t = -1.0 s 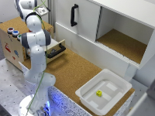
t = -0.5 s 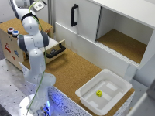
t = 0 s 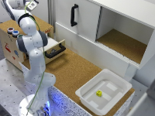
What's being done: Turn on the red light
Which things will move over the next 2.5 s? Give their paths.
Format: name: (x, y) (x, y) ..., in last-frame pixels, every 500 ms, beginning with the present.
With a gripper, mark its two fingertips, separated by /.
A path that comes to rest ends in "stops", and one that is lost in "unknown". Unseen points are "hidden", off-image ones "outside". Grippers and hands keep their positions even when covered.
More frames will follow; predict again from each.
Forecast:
gripper: (24, 15)/(18, 20) (22, 15)/(17, 20) (17, 15)/(13, 21) (14, 17)/(9, 22) (12, 18)/(8, 21) (10, 21)/(10, 21)

